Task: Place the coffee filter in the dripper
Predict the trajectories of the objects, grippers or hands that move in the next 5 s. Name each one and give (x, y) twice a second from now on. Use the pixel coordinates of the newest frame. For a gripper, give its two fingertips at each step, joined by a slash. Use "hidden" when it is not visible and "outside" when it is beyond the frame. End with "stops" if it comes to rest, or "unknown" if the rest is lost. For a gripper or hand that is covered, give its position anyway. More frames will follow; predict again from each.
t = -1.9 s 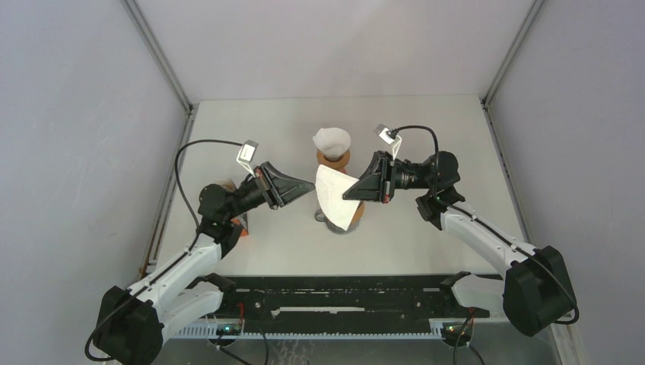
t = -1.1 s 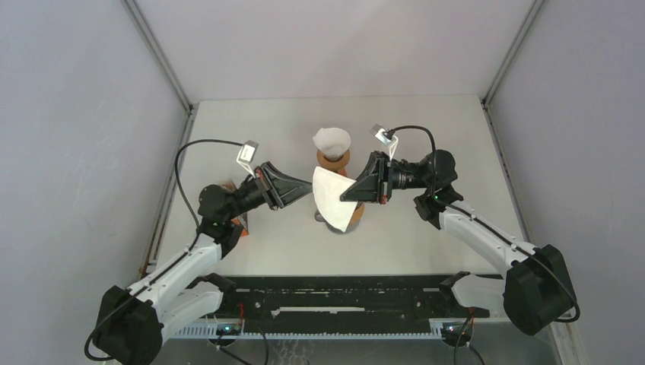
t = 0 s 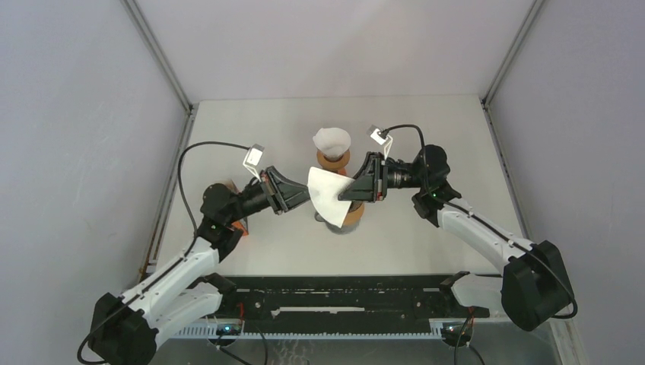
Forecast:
white paper coffee filter: (330, 196) (326, 187) (324, 183) (326, 184) (328, 186) (330, 186) (332, 186) (335, 188) (337, 188) (337, 186) (340, 192)
robot's left gripper: (318, 190)/(318, 190) (317, 181)/(317, 181) (320, 179)/(320, 179) (326, 178)/(326, 178) (327, 179)/(327, 179) (327, 180)/(327, 180) (328, 181)/(328, 181) (334, 178)/(334, 178) (327, 185)/(331, 185) (318, 186)/(334, 186) (320, 190)/(338, 190)
robot's right gripper: (338, 195)/(337, 193) (343, 186)/(351, 175) (339, 195)/(356, 180) (327, 198)/(347, 182) (329, 191)/(350, 177) (329, 189)/(349, 177) (339, 184)/(353, 177) (341, 187)/(345, 185) (348, 186)/(348, 186) (347, 201)/(347, 201) (349, 205)/(349, 205)

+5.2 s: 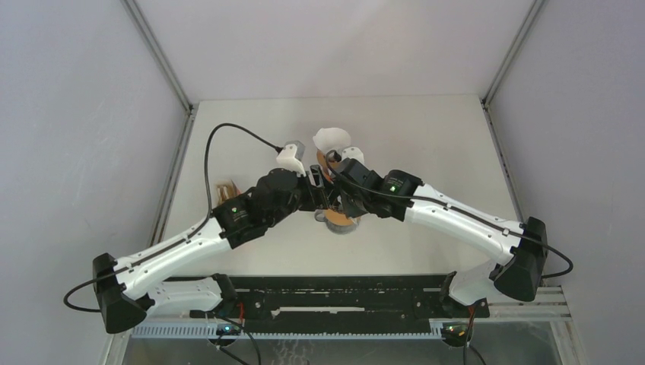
robot's left gripper: (321, 189)/(340, 189) (322, 192)/(338, 192) (318, 196)/(336, 196) (322, 190)/(342, 190) (318, 196)/(338, 197) (316, 192)/(333, 193) (319, 193)/(336, 195) (319, 192)/(337, 196) (318, 194)/(337, 198) (317, 191)/(336, 194) (315, 198)/(332, 201)
robot's right gripper: (349, 206)/(349, 206) (350, 206)/(350, 206) (352, 204)/(352, 204) (349, 203)/(349, 203) (349, 203)/(349, 203) (353, 201)/(353, 201) (352, 198)/(362, 196) (349, 194)/(371, 189) (348, 192)/(370, 188) (350, 194)/(371, 191) (350, 197)/(370, 194)

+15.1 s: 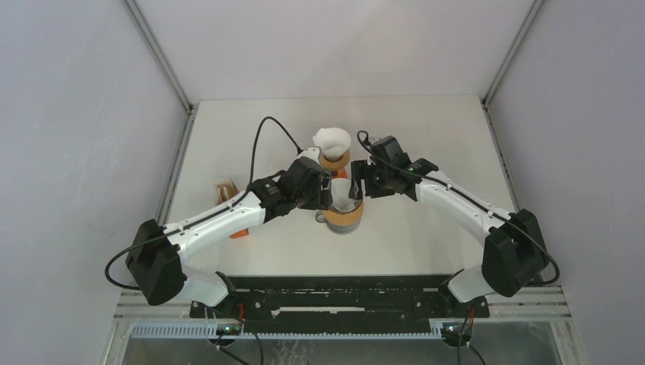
robot's left gripper: (311, 198)/(331, 199) (310, 198)/(331, 199) (309, 196)/(331, 197) (309, 194)/(332, 195) (309, 189)/(332, 190) (307, 194)/(328, 195) (307, 196)/(328, 197) (306, 192)/(328, 193) (310, 192)/(333, 194) (314, 185)/(337, 186) (314, 185)/(333, 186)

